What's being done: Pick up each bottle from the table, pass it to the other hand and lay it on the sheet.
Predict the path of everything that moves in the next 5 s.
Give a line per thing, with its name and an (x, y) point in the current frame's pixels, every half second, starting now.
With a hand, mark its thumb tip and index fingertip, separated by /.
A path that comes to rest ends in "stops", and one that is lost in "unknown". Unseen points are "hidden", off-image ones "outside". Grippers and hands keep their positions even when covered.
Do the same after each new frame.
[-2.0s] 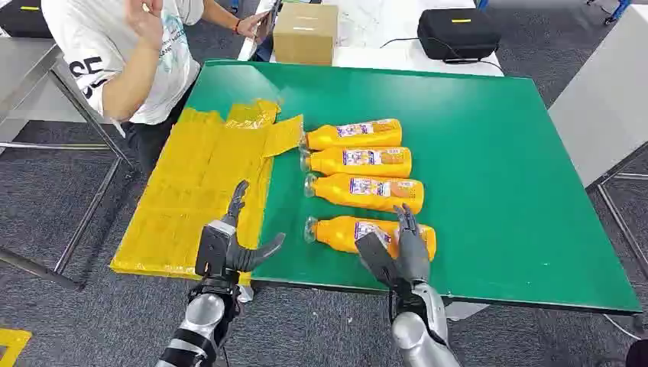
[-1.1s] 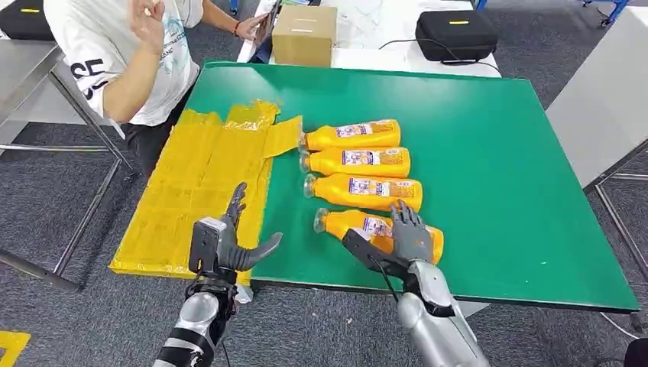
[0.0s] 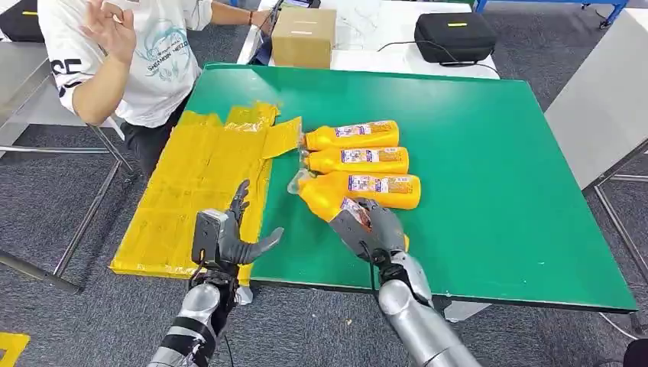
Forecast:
orange detergent bottle: (350, 212) (322, 200) (295, 193) (276, 205) (264, 211) (244, 201) (223, 183) (201, 196) (179, 208) (180, 204) (187, 197)
orange detergent bottle: (363, 189) (364, 189) (366, 189) (373, 195) (377, 207) (377, 214) (378, 232) stops
left robot hand: (282, 229)/(248, 180) (291, 226)/(256, 179) (295, 225)/(262, 179) (283, 231)/(258, 183) (280, 221)/(265, 179) (266, 205)/(241, 171) (248, 196)/(227, 157) (223, 216)/(226, 175) (204, 226)/(210, 189) (204, 225)/(211, 187) (209, 223)/(219, 182)
right robot hand: (343, 229)/(358, 200) (325, 224)/(339, 190) (305, 222)/(318, 184) (284, 233)/(296, 194) (273, 243)/(290, 204) (275, 238)/(308, 186) (301, 216)/(345, 160) (307, 208)/(352, 151) (305, 204)/(350, 147) (301, 203)/(343, 145) (296, 204)/(336, 144)
human hand on the left: (130, 12)/(100, 0) (182, 49)/(173, 48) (243, 98)/(250, 108) (316, 175)/(323, 193) (319, 184)/(325, 204) (319, 191)/(324, 212) (317, 205)/(321, 234) (314, 185)/(308, 219) (202, 60)/(224, 82) (166, 29)/(196, 39) (155, 27)/(187, 26)

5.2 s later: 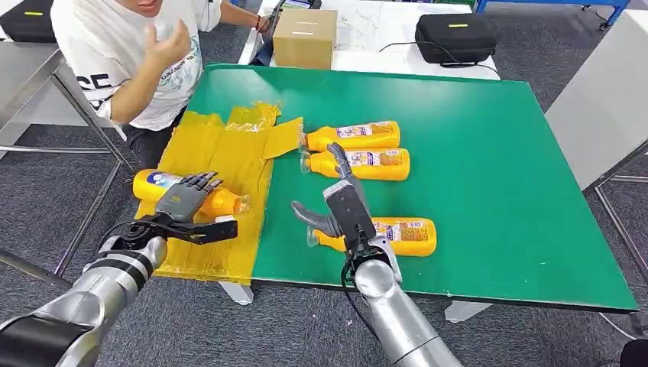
orange detergent bottle: (189, 195) (187, 198) (185, 196) (187, 173) (198, 136) (220, 105) stops
orange detergent bottle: (375, 235) (375, 235) (375, 235) (375, 235) (375, 232) (373, 222) (365, 211) (341, 201) (309, 193) (276, 186) (268, 192)
left robot hand: (211, 222)/(222, 180) (221, 232)/(220, 180) (232, 237)/(219, 177) (244, 223)/(221, 167) (256, 213)/(223, 158) (260, 215)/(229, 160) (262, 215)/(231, 161) (266, 213)/(233, 162) (272, 211)/(237, 165) (277, 210)/(241, 167) (280, 214)/(240, 174)
right robot hand: (294, 204)/(333, 144) (294, 204)/(333, 146) (300, 207)/(338, 152) (324, 219)/(362, 172) (350, 231)/(385, 192) (367, 235)/(395, 197) (364, 227)/(385, 195) (343, 224)/(360, 192) (315, 226)/(332, 189) (287, 229)/(303, 187) (279, 233)/(295, 192)
human hand on the left: (151, 26)/(183, 21) (155, 31)/(183, 31) (158, 45)/(179, 51) (160, 94)/(163, 113) (169, 121)/(162, 145) (186, 96)/(186, 113) (184, 90)/(174, 105) (177, 99)/(166, 114) (173, 123)/(166, 139) (168, 147)/(166, 164) (168, 147)/(166, 165)

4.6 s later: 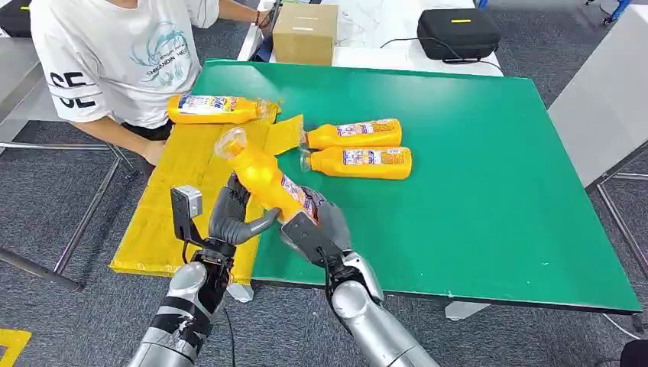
orange detergent bottle: (274, 188) (267, 193) (264, 200) (259, 205) (242, 200) (220, 180) (207, 166) (203, 165) (207, 180) (211, 195) (219, 195)
orange detergent bottle: (358, 162) (358, 162) (358, 162) (358, 162) (358, 162) (358, 162) (358, 162) (358, 162) (358, 162) (358, 162) (361, 187)
left robot hand: (278, 211)/(240, 169) (280, 214)/(240, 175) (278, 220)/(245, 180) (272, 226)/(247, 182) (257, 215)/(238, 171) (240, 194)/(206, 157) (226, 185)/(202, 149) (215, 186)/(221, 146) (219, 204)/(232, 166) (222, 222)/(244, 187) (227, 224)/(249, 188)
right robot hand: (285, 230)/(301, 188) (278, 234)/(294, 193) (272, 237)/(289, 199) (267, 241)/(286, 203) (274, 237)/(296, 179) (287, 220)/(321, 157) (292, 211)/(332, 152) (291, 210)/(330, 149) (286, 210)/(323, 148) (280, 211)/(316, 146) (278, 211)/(311, 146)
human hand on the left: (168, 147)/(166, 165) (168, 147)/(166, 165) (168, 147)/(166, 165) (167, 148)/(165, 167) (167, 148)/(164, 167) (167, 148)/(164, 167) (167, 148)/(163, 167) (173, 140)/(169, 159) (210, 100)/(206, 119) (247, 60)/(243, 79) (275, 107)/(272, 129)

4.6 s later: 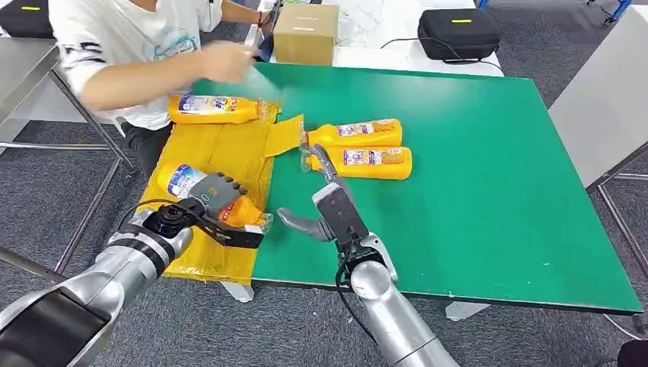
orange detergent bottle: (212, 198) (221, 195) (231, 191) (237, 190) (238, 191) (238, 191) (230, 180) (203, 144) (211, 133) stops
orange detergent bottle: (358, 162) (361, 194) (364, 225) (364, 245) (364, 245) (364, 245) (365, 244) (367, 236) (360, 219) (326, 207) (291, 195)
left robot hand: (223, 225)/(246, 191) (228, 224)/(250, 188) (233, 222)/(254, 185) (244, 225)/(250, 175) (220, 212)/(184, 154) (231, 209)/(192, 160) (234, 217)/(196, 167) (238, 220)/(202, 165) (243, 218)/(209, 162) (256, 215)/(221, 169) (269, 212)/(233, 175)
right robot hand: (279, 211)/(315, 146) (277, 211)/(311, 146) (275, 211)/(306, 146) (274, 210)/(305, 146) (298, 216)/(335, 165) (322, 245)/(352, 200) (345, 255)/(372, 209) (356, 249)/(383, 206) (353, 236)/(374, 199) (328, 230)/(344, 192) (303, 223)/(315, 185)
human hand on the left: (254, 52)/(250, 71) (280, 121)/(277, 144) (306, 190)/(305, 216) (320, 223)/(320, 250) (202, 81)/(216, 93) (211, 107)/(219, 125) (221, 141)/(228, 159) (180, 124)/(186, 139) (190, 123)/(194, 135) (178, 139)/(177, 154) (166, 156)/(160, 174)

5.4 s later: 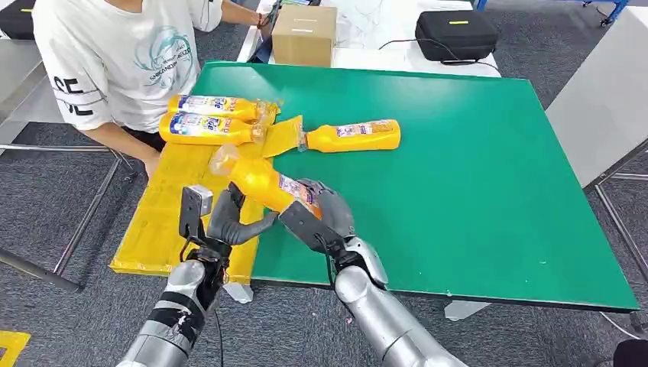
orange detergent bottle: (272, 191) (258, 190) (251, 194) (244, 196) (234, 192) (223, 187) (206, 177) (188, 194) (187, 198) (192, 195) (196, 195)
orange detergent bottle: (352, 135) (352, 135) (352, 135) (352, 135) (352, 135) (352, 135) (352, 135) (352, 135) (362, 148) (368, 182) (359, 235)
left robot hand: (275, 215)/(237, 179) (270, 219)/(238, 175) (267, 218)/(244, 166) (264, 211)/(246, 162) (257, 201)/(240, 164) (251, 198)/(209, 166) (233, 190)/(214, 153) (211, 213)/(216, 176) (209, 218)/(220, 180) (212, 217)/(224, 178) (219, 220)/(226, 181)
right robot hand: (287, 219)/(300, 181) (269, 223)/(285, 181) (259, 226)/(275, 186) (252, 231)/(270, 190) (249, 236)/(272, 188) (264, 230)/(290, 171) (280, 213)/(319, 155) (284, 211)/(324, 151) (279, 210)/(318, 149) (274, 209)/(312, 147) (274, 210)/(311, 147)
human hand on the left: (164, 159)/(157, 177) (164, 159)/(157, 177) (164, 159)/(157, 177) (164, 159)/(157, 177) (164, 159)/(157, 177) (164, 159)/(157, 177) (163, 158)/(156, 177) (168, 113)/(164, 129) (264, 125)/(260, 143) (347, 165)/(344, 187) (321, 211)/(322, 239)

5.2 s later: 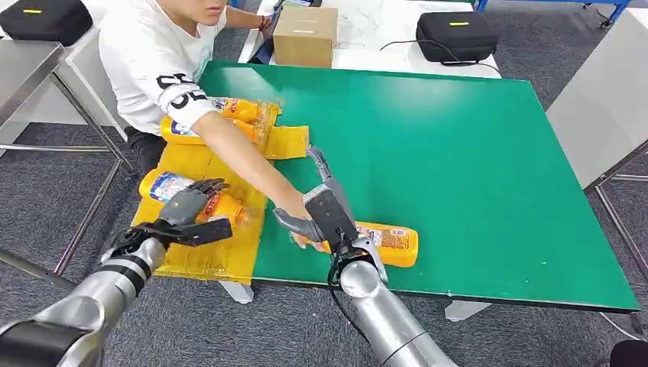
orange detergent bottle: (194, 198) (195, 197) (197, 198) (196, 163) (200, 160) stops
orange detergent bottle: (357, 240) (355, 240) (355, 240) (363, 220) (372, 206) (361, 202) (303, 177) (276, 173) (256, 178) (248, 181) (240, 183)
left robot hand: (223, 223)/(228, 183) (227, 229)/(196, 169) (232, 222)/(199, 171) (240, 221)/(210, 169) (241, 222)/(211, 170) (249, 219)/(219, 167) (270, 217)/(240, 166) (286, 217)/(253, 174) (281, 223)/(250, 179) (275, 223)/(242, 180) (269, 222)/(235, 181)
right robot hand: (274, 211)/(311, 148) (305, 222)/(339, 165) (345, 234)/(381, 193) (370, 240)/(394, 200) (377, 227)/(395, 200) (365, 223)/(384, 198) (323, 223)/(336, 181) (297, 220)/(309, 177) (280, 226)/(291, 179) (274, 232)/(287, 182) (268, 237)/(283, 185)
human hand on the left: (320, 220)/(322, 249) (190, 28)/(205, 43) (174, 167)/(162, 182) (165, 139)/(159, 150) (170, 136)/(162, 146) (160, 159)/(154, 176) stops

